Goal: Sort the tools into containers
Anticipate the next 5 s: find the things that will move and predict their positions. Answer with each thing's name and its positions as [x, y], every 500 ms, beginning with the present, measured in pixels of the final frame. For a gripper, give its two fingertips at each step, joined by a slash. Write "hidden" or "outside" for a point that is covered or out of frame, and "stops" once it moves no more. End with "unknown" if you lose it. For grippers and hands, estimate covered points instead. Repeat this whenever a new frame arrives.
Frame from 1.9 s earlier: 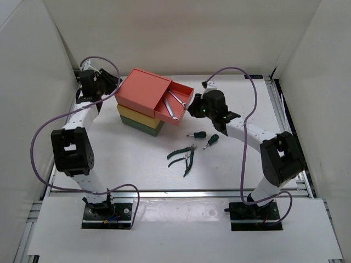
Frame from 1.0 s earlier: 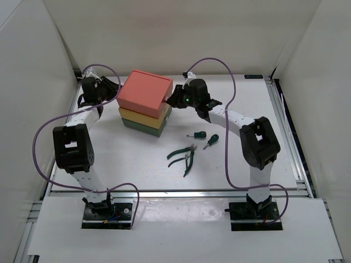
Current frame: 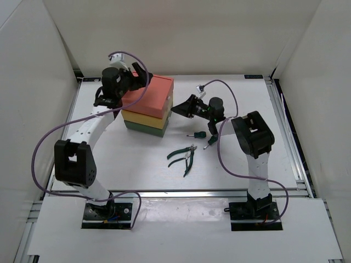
yellow drawer: [149, 108] [149, 108] [149, 108] [149, 108] [148, 108] [148, 108] [148, 108] [148, 108] [157, 109] [163, 111] [163, 111]
robot's left gripper: [137, 77]/[151, 73] [144, 80]/[157, 78] [145, 80]/[158, 78] [145, 80]/[158, 79] [145, 81]/[158, 79] [145, 81]/[158, 79] [145, 81]/[158, 80] [145, 81]/[158, 80] stops
robot's right gripper: [172, 109]/[174, 110] [169, 111]/[171, 112] [167, 112]/[168, 113] [167, 111]/[168, 112] [167, 108]/[168, 109] [167, 107]/[168, 108] [167, 108]/[168, 109] [167, 109]/[167, 110] [176, 112]/[176, 112] [187, 120]/[187, 120] [193, 117]/[198, 119]

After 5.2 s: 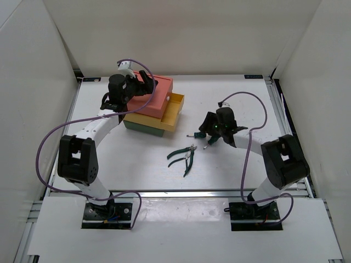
stubby green screwdriver: [212, 141] [221, 147] [223, 154] [222, 155] [220, 155] [210, 133] [177, 105] [165, 115] hidden hidden hidden
robot's right gripper: [200, 128]/[208, 130] [207, 134]/[219, 138] [211, 145]/[224, 147] [214, 144]/[228, 147] [217, 150]/[223, 152] [208, 133]/[212, 134] [173, 101]/[177, 101] [177, 101]/[187, 102] [196, 130]/[206, 127] [194, 133]/[202, 130] [193, 140]/[199, 138]

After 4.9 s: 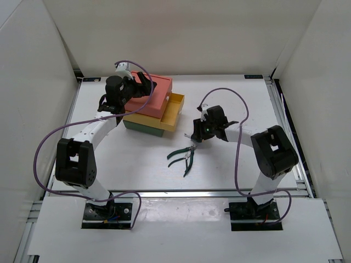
yellow drawer: [163, 111] [163, 111] [163, 111] [163, 110] [163, 110] [153, 109] [146, 107] stops
stubby green screwdriver: [194, 138] [193, 139] [186, 109] [172, 113] hidden hidden hidden hidden hidden hidden hidden
robot's left gripper: [143, 84]/[156, 83] [143, 85]/[156, 84] [143, 85]/[156, 84] [143, 85]/[156, 84] [143, 85]/[156, 84] [144, 85]/[158, 84] [149, 85]/[162, 84] stops
robot's right gripper: [193, 138]/[199, 136] [193, 142]/[198, 141] [182, 111]/[187, 110] [170, 107]/[177, 107] [185, 97]/[186, 97] [175, 118]/[176, 118] [165, 113]/[169, 113] [168, 119]/[171, 120] [165, 119]/[167, 120] stops

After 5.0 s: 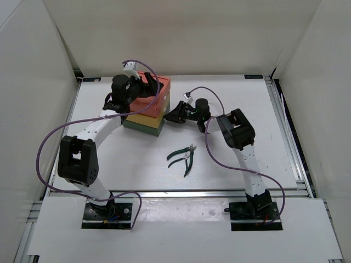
green drawer: [146, 116] [146, 116] [153, 118] [168, 121] stops
large green-handled pliers: [185, 156] [185, 156] [185, 156] [185, 156] [185, 156] [185, 156] [186, 159] [185, 159] [189, 165] [186, 139] [176, 121]
robot's right gripper: [164, 117]/[166, 118] [163, 117]/[164, 118] [170, 119]/[170, 120] [186, 123]/[186, 124] [193, 119]/[198, 122] [183, 146]/[192, 146] [191, 154]/[199, 153] [192, 159]/[200, 158] [192, 158]/[194, 158] [196, 139]/[198, 139] [180, 109]/[181, 109]

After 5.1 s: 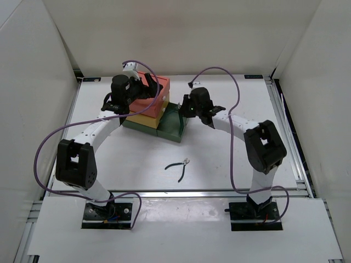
green drawer: [170, 122] [171, 122] [171, 122] [171, 122] [171, 122] [171, 122] [171, 122] [171, 122] [171, 122] [159, 119] [145, 116]
small green-handled pliers: [179, 168] [179, 168] [179, 168] [179, 167] [179, 166] [187, 168] [185, 131] [176, 123] [174, 125] hidden hidden
robot's right gripper: [180, 111]/[181, 111] [175, 98]/[186, 98] [183, 154]/[193, 152] [182, 164]/[191, 161] [182, 162]/[183, 162] [190, 163]/[190, 163] [191, 128]/[191, 128] [174, 114]/[183, 112] [195, 113]/[200, 113] [177, 126]/[181, 126] [166, 116]/[171, 117]

